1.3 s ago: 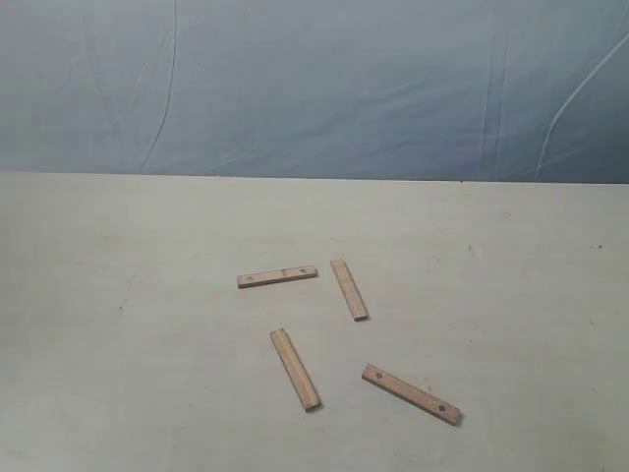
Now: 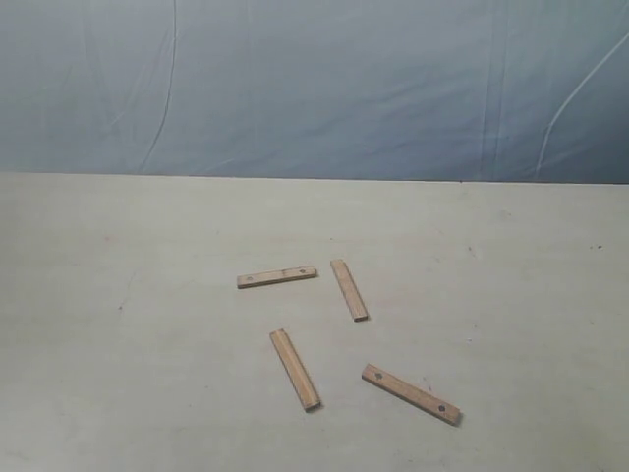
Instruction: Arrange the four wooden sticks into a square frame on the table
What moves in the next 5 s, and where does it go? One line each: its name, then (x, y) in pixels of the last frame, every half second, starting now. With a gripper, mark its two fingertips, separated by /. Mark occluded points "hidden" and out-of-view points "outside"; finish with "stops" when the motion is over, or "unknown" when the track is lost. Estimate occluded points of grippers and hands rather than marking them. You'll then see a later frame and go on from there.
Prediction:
plain wooden stick: (295, 370) (295, 370) (295, 370) (295, 370) (295, 370) (294, 370) (264, 322) (249, 293) (251, 291) (237, 302) (233, 307)
wooden stick with two dots: (277, 276) hidden hidden hidden hidden (277, 276) (277, 276) (277, 276) (277, 269) (268, 282) (266, 286)
robot's left gripper: outside (1, 179)/(2, 179) (251, 298)/(273, 298) (277, 351)/(342, 332) (271, 366)/(321, 351) (272, 373)/(318, 360) (251, 320)/(271, 317) (234, 286)/(252, 281) (244, 292)/(261, 288) (225, 292)/(243, 292) (210, 299)/(252, 302)

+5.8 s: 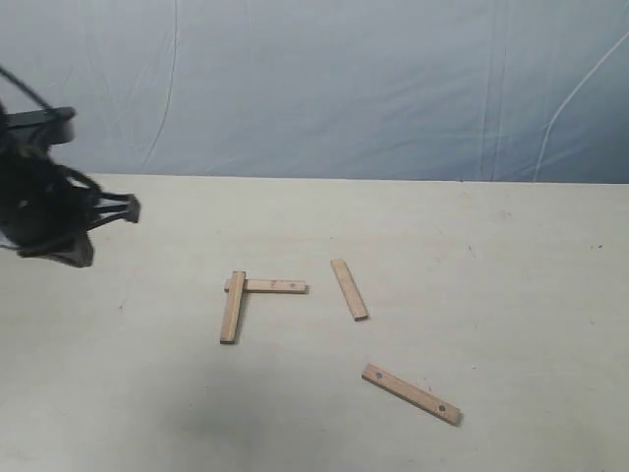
plain wooden stick: (349, 290) (349, 290) (349, 290) (349, 290) (349, 290) (349, 290) (349, 290) (349, 290) (350, 290) (351, 288) (314, 287)
robot's left gripper: (90, 261)/(90, 261) outside outside outside outside outside outside outside stops
robot's right gripper: outside outside outside outside outside (456, 178)/(499, 167) (348, 271)/(391, 263) (322, 280)/(364, 273) (331, 292)/(371, 283) (348, 289)/(364, 286) (292, 291)/(311, 291)

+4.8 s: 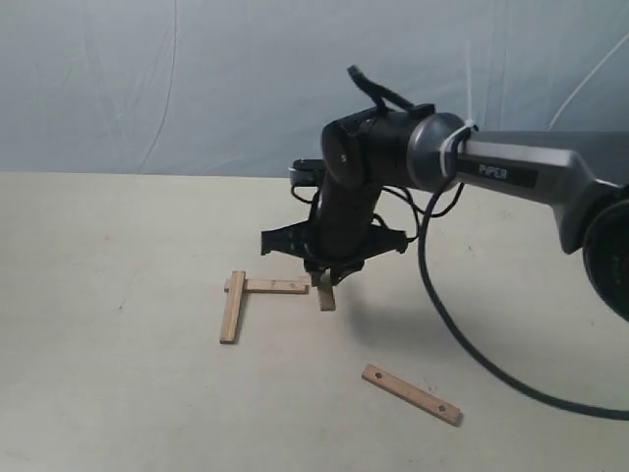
plain wooden stick: (233, 308) (233, 308) (237, 306) (319, 308) (375, 327) (371, 329) (329, 306) (322, 312) (315, 318) stops
wooden stick with two dots: (266, 286) (266, 286) hidden hidden hidden hidden (359, 287) (352, 293) (345, 299) stops
plain wooden stick: (323, 278) (296, 306) (297, 311) (384, 320) (441, 349) (436, 349) (391, 312) (383, 317) (375, 322) stops
wooden stick with two dots: (411, 394) (411, 394) (411, 394) (411, 394) (416, 391) (397, 365) (359, 333) (352, 339) (345, 346) stops
robot's right gripper: (313, 282)/(331, 282) (285, 306)/(304, 307) (285, 313)/(303, 313) (365, 296)/(385, 295) (429, 363)/(451, 370) (428, 347)/(449, 354) (364, 326)/(383, 327) (357, 327)/(387, 328) (390, 285)/(391, 285) (528, 334)/(528, 334) outside

